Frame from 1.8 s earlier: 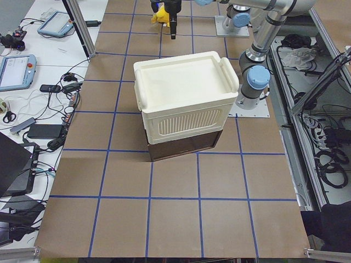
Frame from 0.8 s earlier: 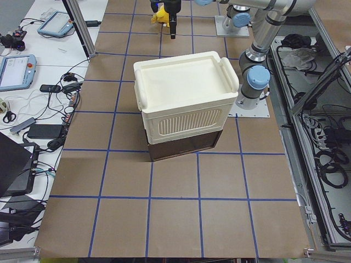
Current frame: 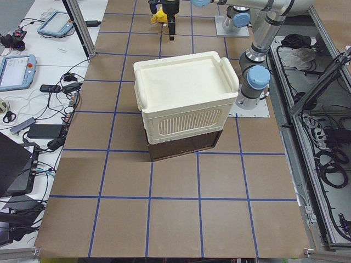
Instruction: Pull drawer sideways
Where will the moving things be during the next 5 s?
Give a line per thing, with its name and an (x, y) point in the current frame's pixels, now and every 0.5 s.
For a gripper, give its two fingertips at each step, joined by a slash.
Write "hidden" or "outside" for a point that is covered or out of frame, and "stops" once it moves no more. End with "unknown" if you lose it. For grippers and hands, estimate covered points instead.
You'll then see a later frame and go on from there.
robot's left gripper: (171, 44)/(170, 34) (170, 63)/(169, 57) (171, 74)/(174, 75) (171, 83)/(174, 87) (171, 86)/(175, 92) (173, 89)/(177, 96) (174, 91)/(177, 97) (175, 90)/(175, 97) (176, 92)/(175, 97) (176, 94)/(176, 96) (176, 95)/(175, 96)

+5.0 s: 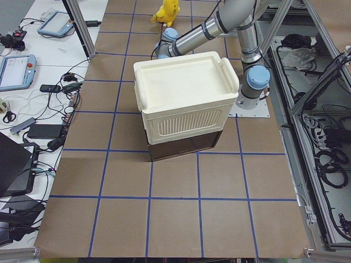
robot's left gripper: (176, 94)/(175, 96) (176, 95)/(175, 97) (176, 94)/(175, 96) (175, 93)/(175, 94) (174, 91)/(174, 92) (174, 88)/(174, 90) (172, 85)/(172, 87) (172, 83)/(172, 85) stops

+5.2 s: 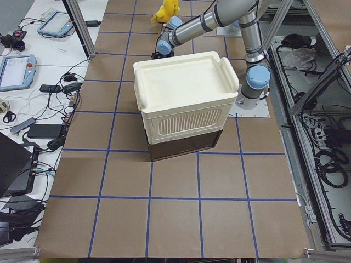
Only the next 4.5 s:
robot's left gripper: (170, 81)/(170, 83) (170, 79)/(170, 81) (170, 78)/(170, 80) (171, 74)/(171, 79) (173, 62)/(173, 69) (179, 51)/(177, 53) (179, 41)/(175, 36) (171, 39)/(168, 30) (163, 38)/(161, 28) (161, 39)/(159, 29)

